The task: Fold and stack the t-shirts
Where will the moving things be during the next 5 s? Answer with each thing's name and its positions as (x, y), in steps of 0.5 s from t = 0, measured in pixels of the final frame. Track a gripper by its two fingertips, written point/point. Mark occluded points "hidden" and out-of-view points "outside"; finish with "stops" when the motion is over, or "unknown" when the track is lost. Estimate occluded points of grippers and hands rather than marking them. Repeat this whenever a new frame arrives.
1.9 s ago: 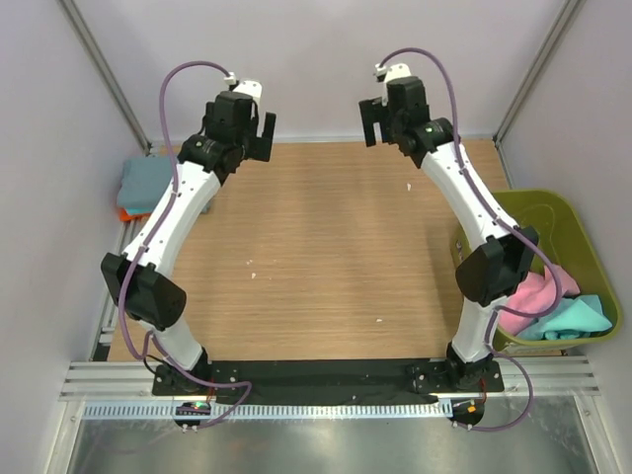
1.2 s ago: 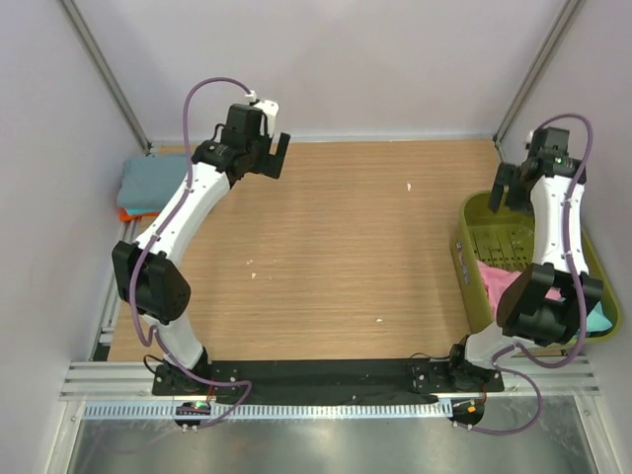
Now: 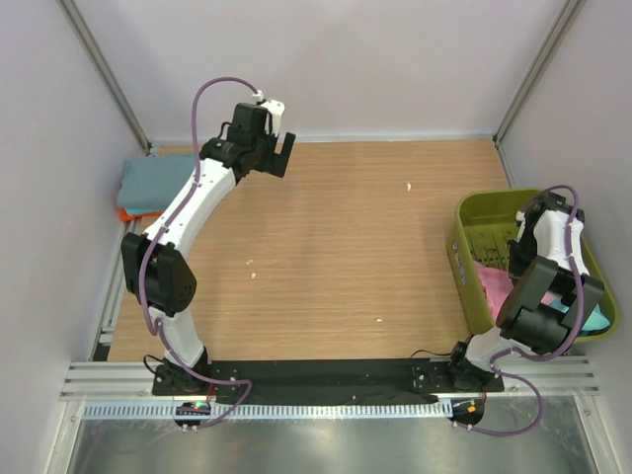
pink t-shirt: (520, 294) (520, 294) (520, 294) (515, 258) (488, 212) (439, 162) (363, 144) (324, 190) (325, 230) stops
robot's left gripper: (248, 154)/(281, 165) (249, 154)/(281, 165) (249, 155)/(282, 164) (253, 159)/(285, 167) (219, 159)/(253, 169) (183, 182)/(218, 186) (181, 182)/(217, 184) (180, 187)/(216, 189) (189, 191)/(224, 191) (220, 215)/(249, 216) (221, 213)/(249, 213)
robot's right gripper: (517, 294)/(518, 294) (518, 282)/(535, 285) (527, 303)/(528, 303) (549, 226)/(550, 226) (495, 148)/(496, 148) (450, 72)/(450, 72) (384, 31)/(384, 31) (345, 91)/(355, 85) (382, 200)/(413, 194) (410, 228)/(440, 228) (418, 227)/(446, 229)

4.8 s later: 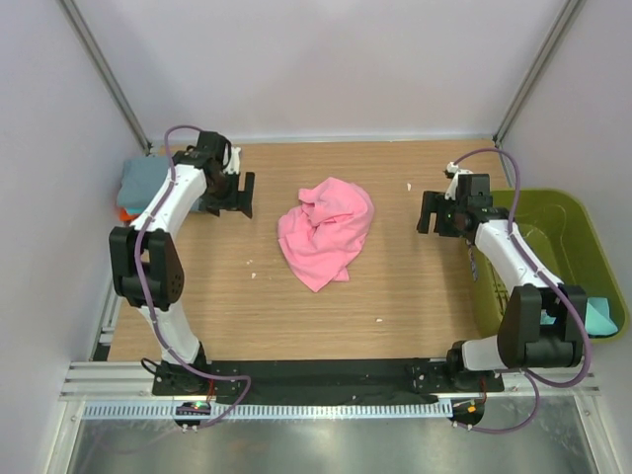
pink t-shirt: (325, 230) (325, 230) (325, 230) (325, 230) (325, 233) (324, 235) (324, 236) (324, 236) (325, 234) (325, 222) (311, 207)
robot's left gripper: (221, 215)/(250, 215) (220, 213)/(247, 212) (239, 230)/(260, 228) (233, 236)/(256, 235) (232, 235)/(255, 235) (234, 236)/(257, 235) (237, 236)/(261, 236) (245, 238)/(268, 240) (246, 236)/(269, 238) (277, 220)/(289, 217) (285, 219)/(285, 219)
robot's right gripper: (421, 228)/(450, 231) (396, 203)/(421, 192) (337, 190)/(352, 172) (298, 188)/(309, 171) (298, 210)/(309, 193) (299, 209)/(310, 194) (305, 204)/(311, 195) (307, 198)/(314, 190) (310, 181)/(311, 181) (337, 122)/(338, 121) (349, 144)/(350, 144)

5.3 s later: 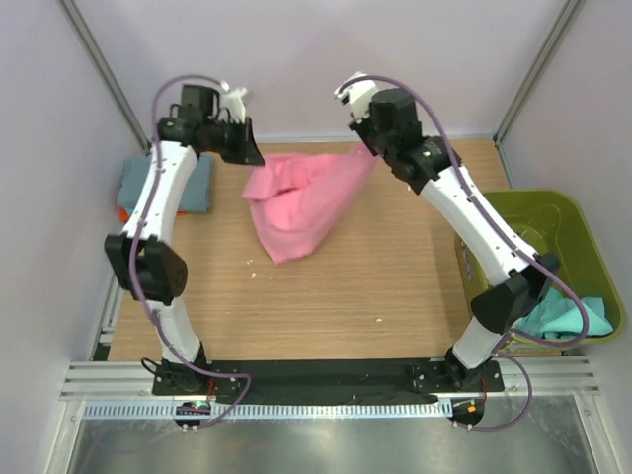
pink t-shirt: (303, 199) (330, 184) (347, 213) (344, 230) (336, 271) (337, 269) (339, 263) stops
robot's left gripper: (265, 162)/(265, 162) (240, 175)/(240, 175) (222, 164)/(222, 164) (208, 170)/(208, 170) (252, 216)/(252, 216) (235, 198)/(249, 199) (227, 227)/(234, 224) (228, 238)/(235, 234) (231, 243)/(237, 240) (236, 243)/(239, 241) (236, 237)/(236, 237)
robot's right gripper: (374, 127)/(375, 126) (432, 142)/(433, 141) (443, 137)/(444, 136) (460, 135)/(461, 135) (398, 208)/(399, 208) (399, 181)/(399, 180) (395, 177)/(396, 177) (394, 173)/(394, 173) (394, 174)/(395, 174) (394, 177)/(395, 176) (401, 180)/(402, 180)

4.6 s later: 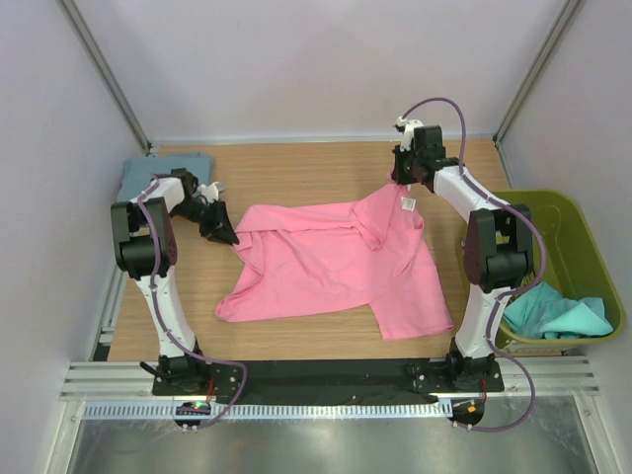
robot's left gripper: (237, 244)/(239, 242) (234, 227)/(234, 227) (241, 208)/(241, 208) (252, 216)/(252, 216) (252, 225)/(252, 225) (253, 226)/(253, 226) (254, 229)/(254, 229) (254, 229)/(254, 229) (254, 228)/(254, 228) (255, 228)/(255, 228) (256, 217)/(256, 217)
robot's right gripper: (394, 177)/(395, 177) (405, 180)/(405, 180) (409, 186)/(421, 182) (381, 166)/(394, 158) (366, 187)/(374, 178) (365, 206)/(372, 198) (359, 203)/(364, 196) (360, 198)/(362, 197) (361, 202)/(366, 197) (364, 199)/(364, 199) (371, 172)/(371, 172)

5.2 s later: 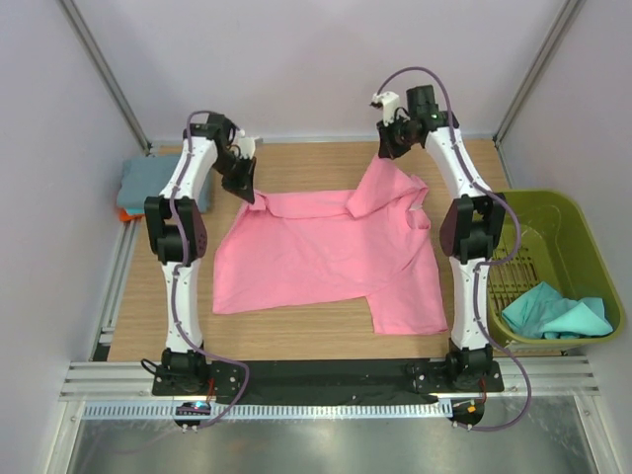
pink t-shirt: (334, 252) (333, 220) (336, 234) (338, 240) (338, 240) (338, 240) (338, 240) (340, 226) (343, 209) (354, 206) (355, 225)
robot's left gripper: (254, 202)/(254, 202) (230, 175)/(230, 175) (237, 206)/(245, 211) (227, 224)/(233, 231) (242, 214)/(248, 221) (243, 218)/(248, 224) (243, 223)/(246, 227) (238, 208)/(238, 208) (210, 141)/(210, 141) (170, 136)/(170, 136) (108, 135)/(108, 135)
robot's right gripper: (380, 155)/(380, 155) (423, 95)/(423, 95) (419, 119)/(419, 119) (414, 128)/(414, 128) (413, 133)/(413, 133) (414, 136)/(414, 136) (414, 136)/(414, 136) (428, 130)/(428, 130) (492, 85)/(492, 85) (544, 91)/(544, 91) outside

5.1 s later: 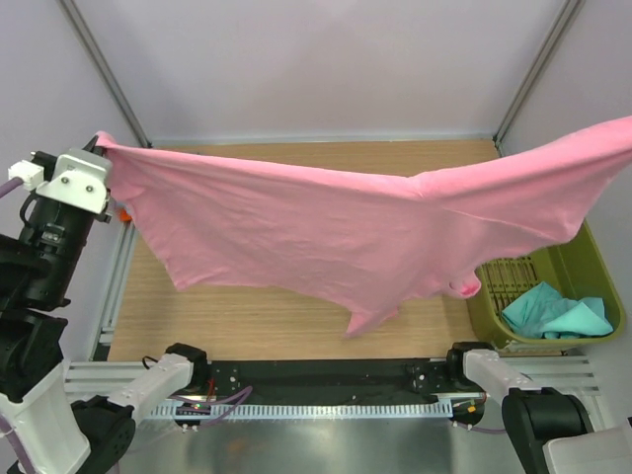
pink t-shirt: (355, 227) (373, 232) (377, 152) (381, 153) (384, 230) (363, 254) (338, 256) (340, 233) stops
robot's left gripper: (107, 134)/(107, 134) (178, 122)/(178, 122) (187, 105)/(187, 105) (133, 121)/(133, 121) (124, 102)/(124, 102) (223, 204)/(223, 204) (246, 183)/(246, 183) (239, 158)/(239, 158) (238, 163)/(238, 163) (238, 159)/(238, 159) (234, 166)/(234, 166)
robot's right gripper: outside (578, 30)/(578, 30) (559, 19)/(559, 19) outside outside (455, 146)/(455, 146) (420, 127)/(420, 127) (412, 134)/(412, 134) (417, 130)/(417, 130) (423, 113)/(423, 113) (422, 132)/(422, 132)

